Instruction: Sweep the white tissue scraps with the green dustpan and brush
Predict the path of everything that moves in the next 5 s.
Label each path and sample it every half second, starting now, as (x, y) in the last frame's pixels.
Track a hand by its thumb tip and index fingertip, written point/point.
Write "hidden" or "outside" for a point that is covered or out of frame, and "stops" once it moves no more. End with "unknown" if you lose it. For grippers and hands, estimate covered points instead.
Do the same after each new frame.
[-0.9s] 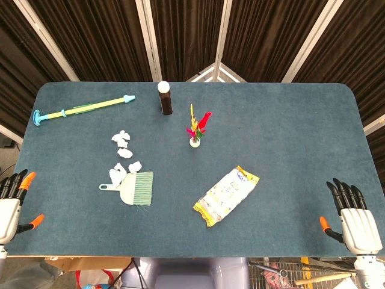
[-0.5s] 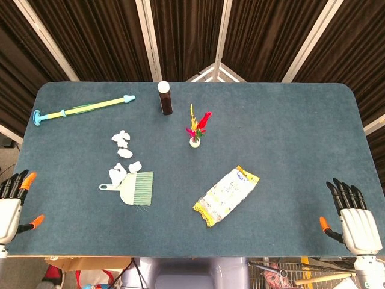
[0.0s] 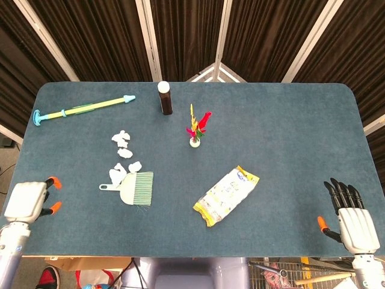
green hand brush: (132, 188) (132, 188) (132, 188) (132, 188) (132, 189) (132, 187) (140, 178) (136, 170) (97, 161) (75, 149) (114, 140)
small white tissue scrap: (135, 167) (135, 167) (135, 167) (135, 167) (135, 167) (135, 167) hidden hidden hidden (86, 163) hidden
large white tissue scrap: (118, 175) (118, 175) (118, 175) (119, 175) (120, 175) (121, 175) (121, 175) (120, 175) (107, 175) (88, 173) (88, 172)
left robot hand: (60, 204)/(60, 187) (90, 192)/(91, 179) (99, 193)/(101, 181) (108, 192)/(110, 182) (112, 191)/(113, 184) (111, 187)/(112, 179) (120, 175)/(124, 165) (118, 165)/(123, 154) (80, 158)/(83, 148) (53, 150)/(55, 138) (94, 138)/(97, 127)

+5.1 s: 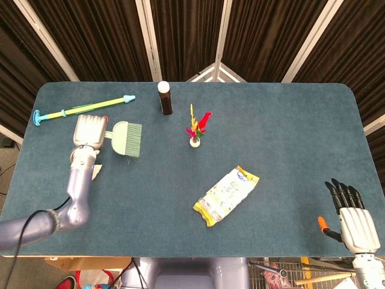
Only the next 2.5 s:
green hand brush: (122, 138) (118, 138) (70, 145) (62, 149) (123, 181) (137, 204)
small white tissue scrap: hidden hidden (82, 166) (70, 177) (68, 179) (67, 179)
left robot hand: (103, 136)/(106, 125) (98, 139)/(99, 130) (49, 146)/(49, 136) (38, 152)/(37, 142) (100, 179)/(101, 169) (100, 206)/(107, 172)

